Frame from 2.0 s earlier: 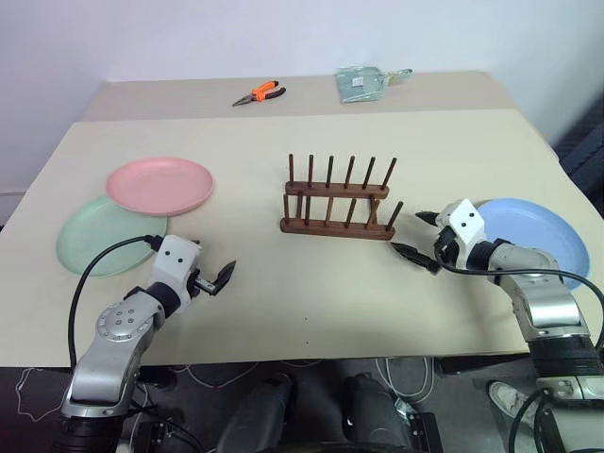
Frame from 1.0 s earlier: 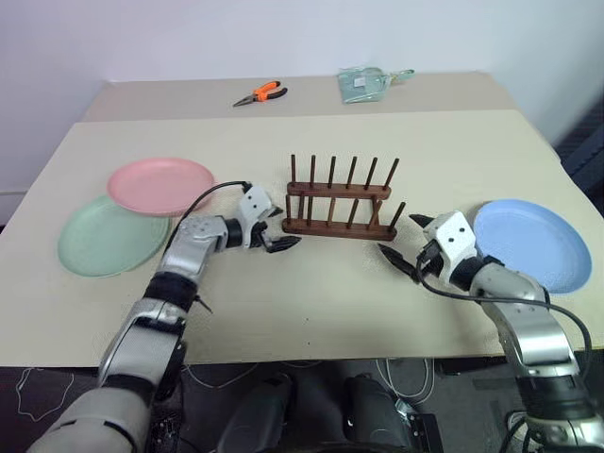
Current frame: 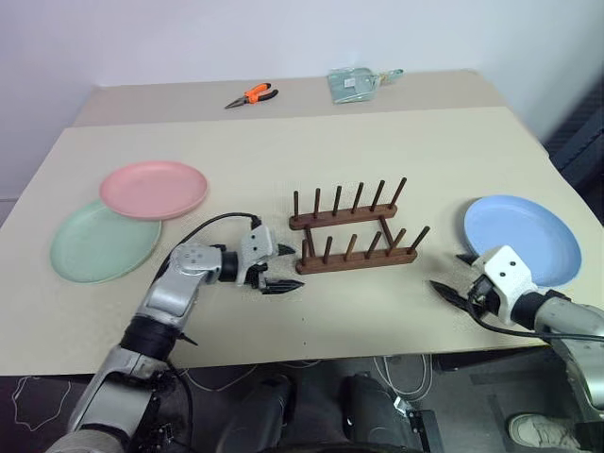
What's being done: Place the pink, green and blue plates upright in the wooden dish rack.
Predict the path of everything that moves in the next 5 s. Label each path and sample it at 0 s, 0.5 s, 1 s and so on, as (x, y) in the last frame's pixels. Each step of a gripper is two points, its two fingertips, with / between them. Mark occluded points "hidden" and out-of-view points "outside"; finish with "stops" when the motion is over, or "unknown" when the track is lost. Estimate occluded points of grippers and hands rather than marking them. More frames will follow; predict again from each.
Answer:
wooden dish rack: (354, 231) (352, 218) (350, 204) (349, 196) stops
pink plate: (153, 190) (153, 190) (153, 190) (153, 190) (153, 190) (184, 130) (328, 77) (349, 95) (379, 109) (403, 124) (405, 144)
left gripper: (296, 252)/(305, 284) (251, 220)/(275, 242) (206, 189)/(245, 199) (97, 157)/(141, 146) (126, 199)/(132, 193) (144, 156)/(149, 152) (276, 93)/(280, 89) (277, 141)/(289, 151) (283, 196)/(302, 224) (278, 226)/(302, 261) (222, 202)/(255, 222)
right gripper: (429, 280)/(455, 255) (394, 273)/(419, 245) (359, 267)/(382, 236) (326, 265)/(347, 231) (320, 260)/(343, 227) (343, 233)/(368, 192) (332, 174)/(341, 128) (355, 163)/(361, 144) (378, 168)/(385, 156) (399, 166)/(409, 156) (408, 149)/(435, 118)

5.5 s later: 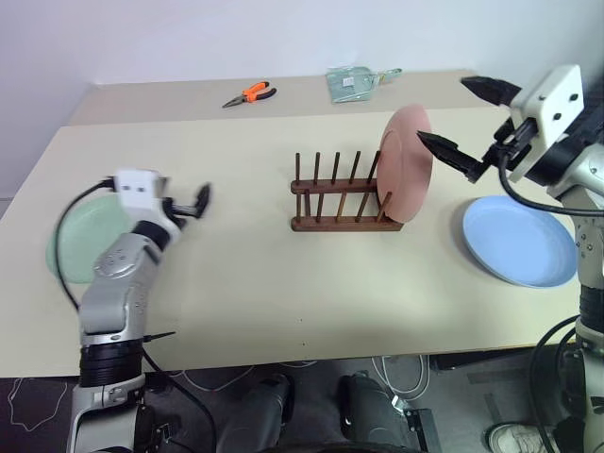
green plate: (105, 238) (105, 238) (138, 206) (250, 109) (299, 113) (332, 94) (342, 123) (352, 152) (363, 165) stops
blue plate: (520, 242) (520, 242) (520, 242) (520, 242) (520, 242) (520, 242) (520, 242) (520, 242) (526, 244) (525, 240) (523, 210)
left gripper: (166, 179)/(209, 183) (111, 225)/(131, 224) (100, 230)/(106, 227) (188, 115)/(194, 110) (208, 113)/(221, 108) (126, 110)/(164, 104) (184, 158)/(217, 163) (242, 205)/(270, 221) (267, 224)/(292, 244) (275, 227)/(298, 249) (273, 227)/(296, 248)
right gripper: (416, 132)/(461, 80) (335, 204)/(356, 150) (285, 240)/(292, 185) (287, 206)/(293, 159) (305, 169)/(304, 163) (321, 142)/(330, 137) (329, 146)/(348, 136) (337, 150)/(366, 135) (427, 85)/(472, 61) (468, 237)/(480, 227) (469, 214)/(479, 206)

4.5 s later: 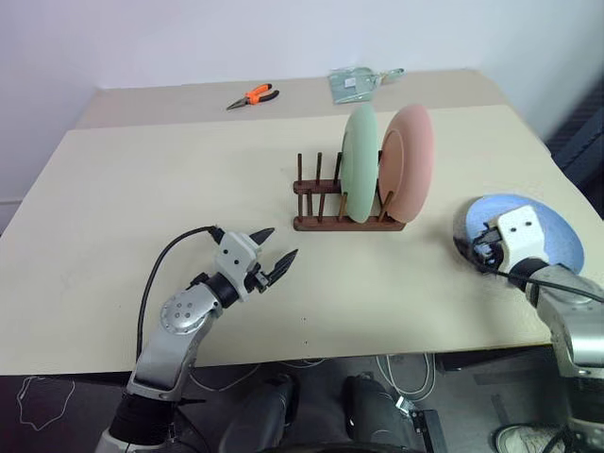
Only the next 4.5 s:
wooden dish rack: (349, 196) (349, 196) (349, 196) (343, 196) stops
pink plate: (406, 164) (406, 164) (406, 164) (399, 162) (390, 161) stops
green plate: (360, 163) (360, 163) (360, 163) (353, 163) (343, 162) stops
blue plate: (525, 240) (523, 210) (413, 60) (317, 89) (302, 123) (302, 121) (299, 125) (299, 141) (300, 158) (300, 164)
left gripper: (275, 227)/(298, 249) (273, 227)/(296, 248) (243, 218)/(267, 235) (218, 223)/(245, 237) (216, 226)/(243, 240) (220, 227)/(247, 241) (222, 228)/(249, 243) (225, 230)/(251, 245) (227, 232)/(253, 247) (226, 235)/(252, 250)
right gripper: (468, 237)/(480, 227) (469, 214)/(479, 206) (400, 42)/(412, 40) (314, 50)/(319, 47) (293, 82)/(297, 78) (293, 76)/(298, 73) (317, 87)/(324, 82) (369, 134)/(381, 128) (422, 181)/(439, 173) (430, 213)/(447, 204)

